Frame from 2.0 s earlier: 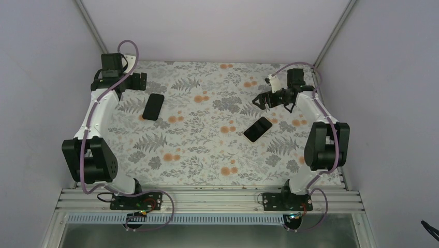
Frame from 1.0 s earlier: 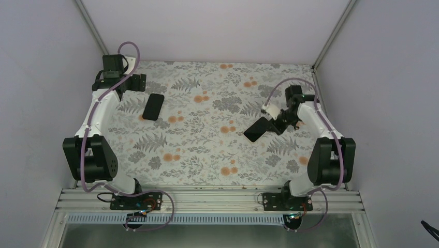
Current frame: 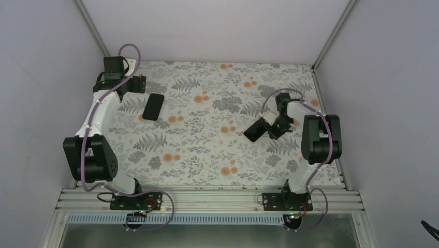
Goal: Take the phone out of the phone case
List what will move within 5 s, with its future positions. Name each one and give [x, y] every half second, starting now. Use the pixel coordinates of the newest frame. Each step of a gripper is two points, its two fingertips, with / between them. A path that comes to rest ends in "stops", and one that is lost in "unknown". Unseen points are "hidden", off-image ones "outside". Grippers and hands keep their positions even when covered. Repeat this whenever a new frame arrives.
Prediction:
black smartphone: [258, 129] [255, 127] [235, 118] [228, 116] [223, 120] stops
beige phone case: [258, 129] [255, 127] [235, 118] [228, 116] [223, 120] stops
robot's left gripper: [121, 78]/[143, 82] [121, 78]/[143, 82] [120, 78]/[143, 82] [120, 78]/[143, 82] [120, 78]/[143, 81] [119, 77]/[142, 81] [120, 78]/[143, 82] [120, 78]/[143, 82] [120, 78]/[143, 82] [121, 78]/[144, 82] [146, 77]/[164, 86]
robot's right gripper: [271, 138]/[271, 137] [267, 125]/[267, 125] [247, 117]/[247, 117] [241, 107]/[241, 107] [222, 111]/[222, 110] [215, 116]/[223, 100] [221, 132]/[225, 115] [220, 132]/[224, 117] [225, 132]/[229, 115] [223, 133]/[227, 117] [227, 133]/[231, 119]

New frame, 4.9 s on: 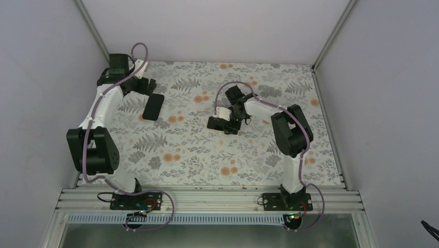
black smartphone: [223, 125] [215, 108] [211, 102] [211, 101] [203, 99] [200, 99] [200, 105] [199, 115] [198, 118] [200, 116] [201, 114]
beige phone case: [223, 125] [215, 108] [211, 102] [211, 101] [203, 99] [200, 99] [200, 105] [199, 115] [198, 118] [200, 116] [201, 114]
robot's left gripper: [137, 78]/[156, 86] [188, 90]/[197, 97] [200, 97]/[206, 98] [204, 98]/[204, 98] [192, 87]/[193, 89] [191, 99]/[191, 101] [193, 97]/[193, 99] [190, 104]/[190, 106] [190, 115]/[190, 117] [192, 112]/[192, 114] [193, 110]/[192, 112]
robot's right gripper: [226, 133]/[230, 119] [219, 117]/[224, 101] [214, 110]/[220, 95] [213, 111]/[219, 95] [223, 107]/[224, 87] [221, 108]/[218, 90] [220, 104]/[215, 87] [224, 100]/[221, 83] [231, 105]/[229, 89] [227, 119]/[224, 101] [224, 120]/[220, 103]

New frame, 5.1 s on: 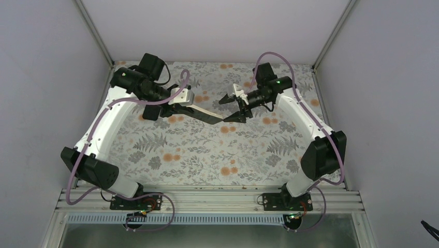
black smartphone: [202, 114] [200, 110] [199, 102] [204, 93] [202, 86] [205, 82] [215, 47] [218, 31] [221, 16] [225, 15] [228, 24]
beige phone case: [202, 114] [200, 110] [199, 102] [204, 93] [202, 86] [205, 82] [215, 47] [218, 31] [221, 16] [225, 15] [228, 24]
robot's left gripper: [193, 110]/[192, 112] [192, 108]/[191, 110] [190, 100]/[190, 103] [198, 87]/[198, 89] [202, 79]/[202, 81] [195, 32]/[203, 59] [182, 15]/[202, 46] [204, 29]/[221, 52] [210, 28]/[226, 46] [207, 24]/[225, 38] [221, 37]/[232, 44]
robot's right gripper: [224, 120]/[220, 103] [221, 114]/[219, 99] [217, 102]/[217, 87] [207, 91]/[205, 74] [202, 90]/[202, 89] [207, 93]/[207, 92] [218, 54]/[219, 53] [220, 33]/[220, 33] [222, 28]/[223, 28] [226, 23]/[226, 23] [227, 35]/[227, 34]

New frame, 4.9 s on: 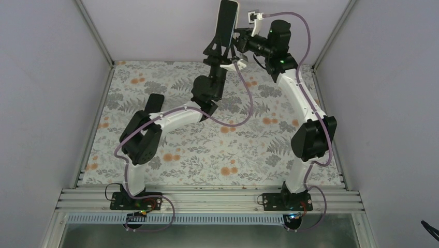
black smartphone: [227, 23] [231, 28] [235, 27] [238, 26] [238, 31] [228, 47] [181, 63] [177, 105] [188, 116] [200, 112] [207, 112]
beige phone case: [227, 23] [231, 28] [235, 27] [238, 26] [240, 31] [240, 45] [261, 67] [269, 97] [277, 102] [277, 107] [277, 109]
robot's left gripper: [219, 34]/[231, 42] [223, 41]/[232, 44] [228, 41]/[233, 43] [231, 39]/[236, 40] [230, 39]/[232, 39] [220, 49]/[220, 50] [169, 65]/[170, 66] [176, 110]/[175, 110] [186, 116]/[185, 118] [201, 105]/[196, 119] [222, 104]/[215, 124]
robot's right gripper: [226, 32]/[227, 32] [230, 38]/[231, 38] [234, 39]/[235, 38] [236, 40]/[236, 39] [236, 46]/[237, 45] [241, 55]/[242, 54] [265, 76]/[265, 76] [271, 106]/[272, 106] [280, 108]/[281, 109] [276, 109]/[285, 110] [287, 98]/[303, 97]

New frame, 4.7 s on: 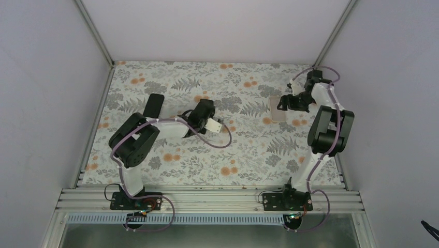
phone in black case: [153, 107] [153, 107] [153, 107] [153, 107] [154, 108] [166, 118] [167, 123] stops
robot's left gripper: [211, 106]/[204, 124] [227, 88]/[222, 110] [148, 46]/[163, 64] [128, 87]/[142, 99] [135, 91]/[149, 102] [169, 101]/[179, 113] [152, 77]/[167, 91] [82, 58]/[109, 69] [62, 84]/[91, 89] [65, 90]/[93, 94] [69, 94]/[96, 97]
robot's right gripper: [278, 108]/[291, 109] [291, 88]/[311, 85] [259, 95]/[276, 87] [256, 100]/[273, 94] [256, 102]/[272, 96] [256, 105]/[272, 97] [244, 109]/[260, 98] [194, 114]/[206, 102] [169, 128]/[180, 115] [167, 130]/[178, 117] [167, 132]/[178, 118]

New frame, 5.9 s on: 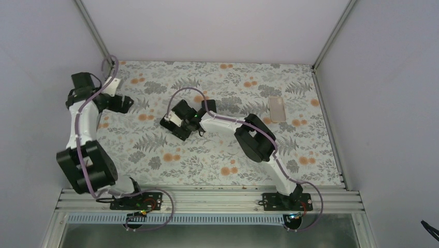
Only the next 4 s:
phone in black case: [175, 128] [173, 113] [180, 107] [190, 104] [205, 101] [212, 106] [210, 119] [208, 125] [208, 125]
robot's left gripper: [114, 95]/[133, 102] [157, 102]/[168, 106] [171, 100]/[172, 100] [180, 103]/[181, 104] [200, 89]/[200, 90] [212, 103]/[212, 105] [207, 115]/[206, 117] [207, 120]/[206, 122] [207, 120]/[207, 122]
robot's right gripper: [177, 134]/[185, 121] [177, 121]/[186, 107] [176, 117]/[185, 102] [184, 116]/[192, 99] [217, 115]/[215, 100] [222, 121]/[218, 107] [231, 111]/[228, 97] [234, 122]/[231, 106] [230, 138]/[225, 121]

